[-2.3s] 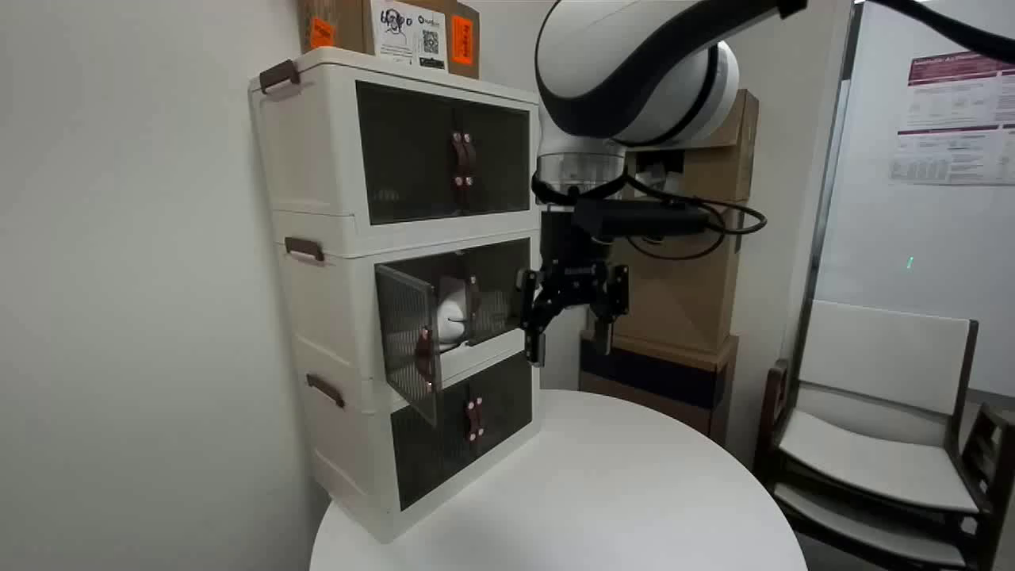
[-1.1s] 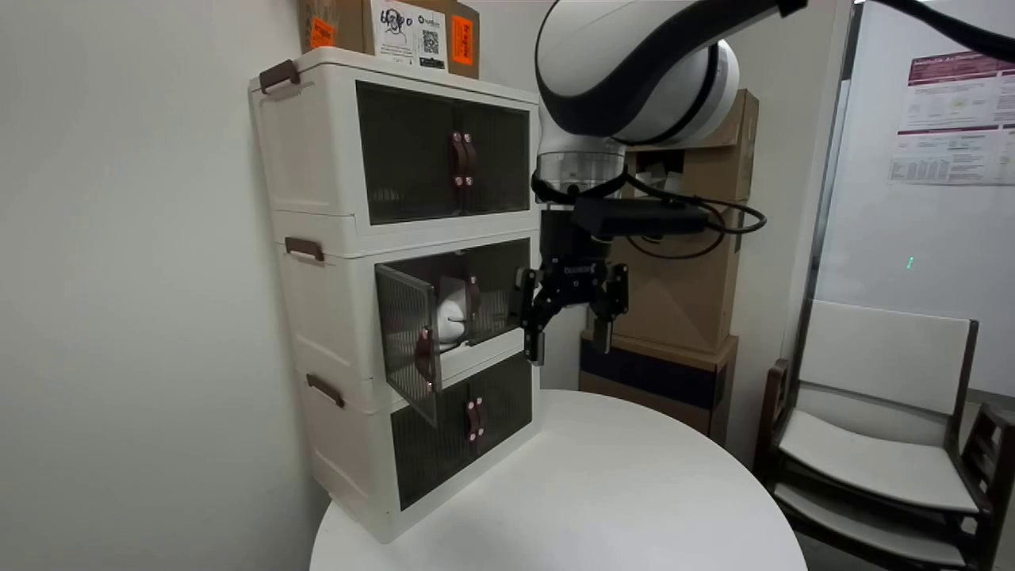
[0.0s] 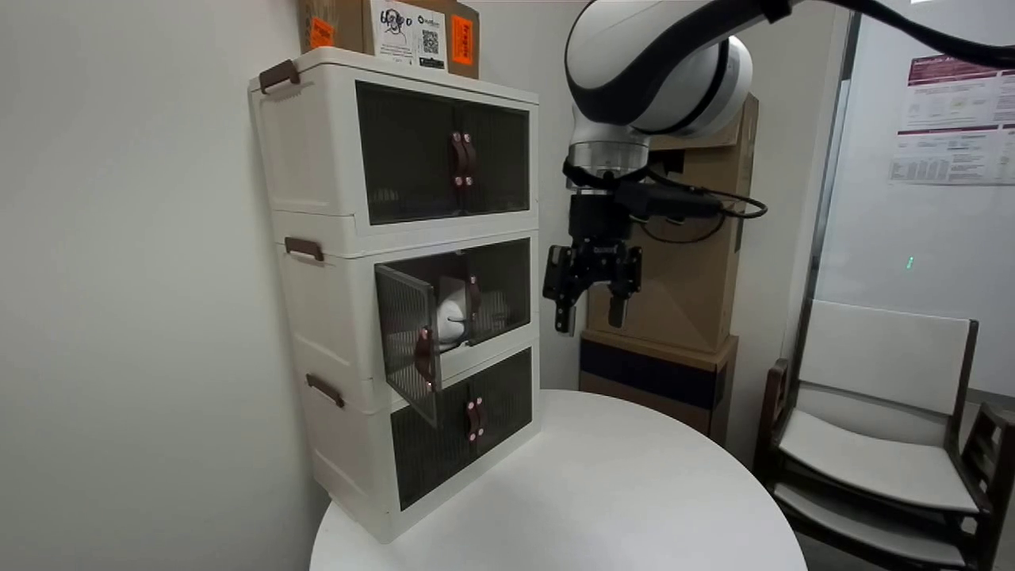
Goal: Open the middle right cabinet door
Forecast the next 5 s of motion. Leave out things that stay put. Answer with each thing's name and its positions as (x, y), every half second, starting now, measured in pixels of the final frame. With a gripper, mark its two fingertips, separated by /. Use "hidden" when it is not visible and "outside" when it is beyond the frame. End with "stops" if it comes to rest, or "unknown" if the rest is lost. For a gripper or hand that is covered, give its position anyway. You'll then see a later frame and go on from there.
gripper: (616, 326)/(568, 337) (537, 328)/(491, 339) (531, 303)/(491, 307) (546, 293)/(513, 294) (545, 293)/(512, 295) (526, 293)/(492, 295) (513, 297)/(482, 293) (517, 299)/(493, 296) (507, 298)/(487, 294) (493, 293)/(474, 290) (479, 292)/(461, 290)

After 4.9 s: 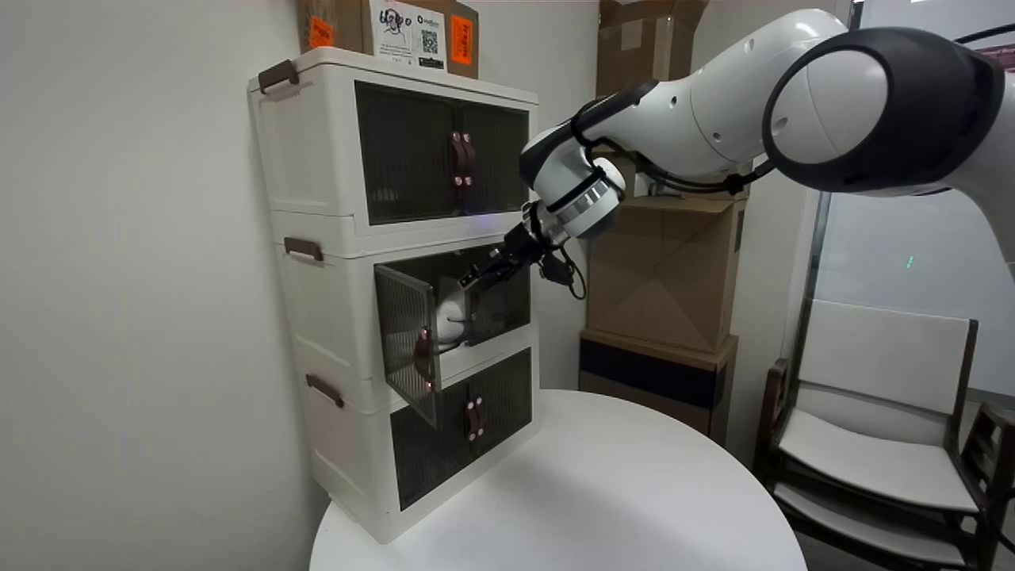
translucent ribbed cabinet door with brown handle: (500, 292) (500, 292) (500, 292) (501, 293) (507, 295) (515, 297) (519, 297) (524, 297) stops
gripper: (480, 292)/(461, 289) (473, 300)/(454, 297) (466, 305)/(450, 302) (465, 307)/(459, 306) (475, 311)/(474, 310) (498, 315)/(494, 313) (513, 313)/(498, 307) (522, 310)/(502, 304) (540, 308)/(515, 299) (555, 307)/(524, 297) (563, 290)/(529, 279)

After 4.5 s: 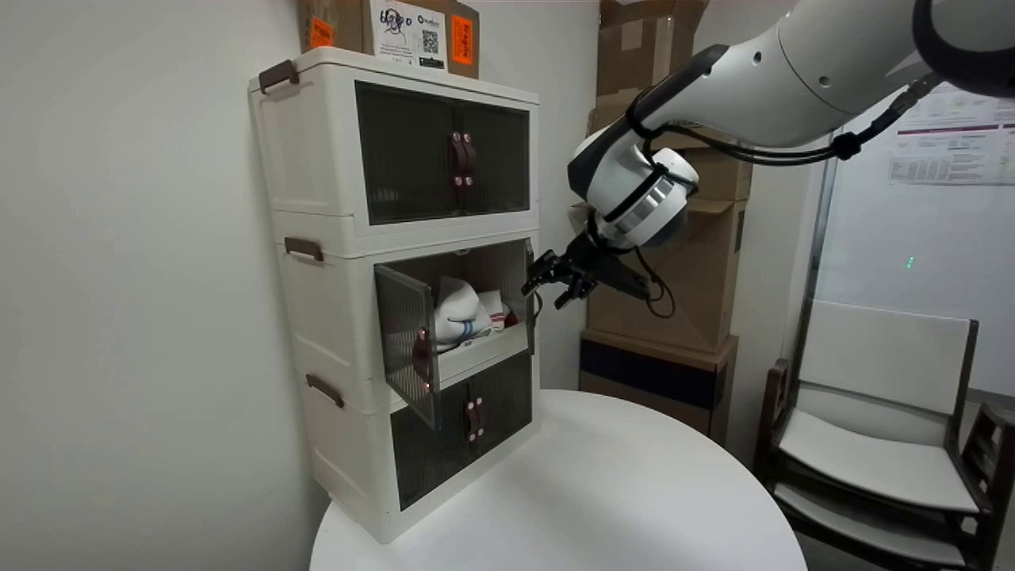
translucent ribbed cabinet door with brown handle: (531, 298) (531, 298) (531, 298) (531, 298) (531, 298) (531, 298) (539, 296) (551, 292) (562, 287) stops
gripper: (554, 307)/(524, 297) (563, 292)/(528, 281) (565, 258)/(528, 249) (570, 239)/(530, 232) (565, 245)/(523, 239) (560, 258)/(517, 254) (575, 265)/(532, 263) (608, 257)/(567, 262) (634, 241)/(600, 252) (639, 236)/(610, 249) (619, 205)/(590, 211)

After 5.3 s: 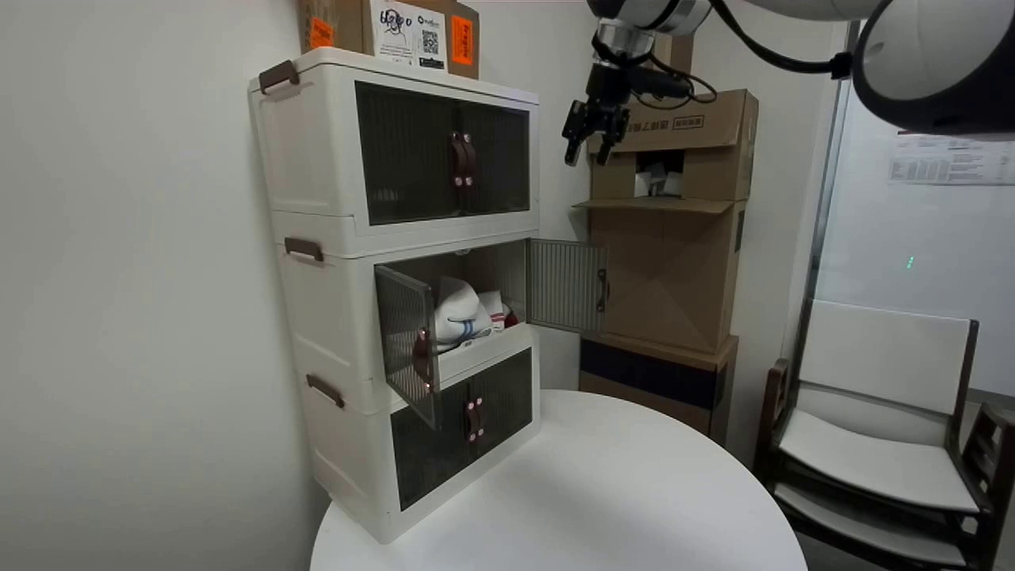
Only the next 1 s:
gripper: (601, 164)/(571, 166) (537, 224)/(506, 226) (520, 285)/(488, 295)

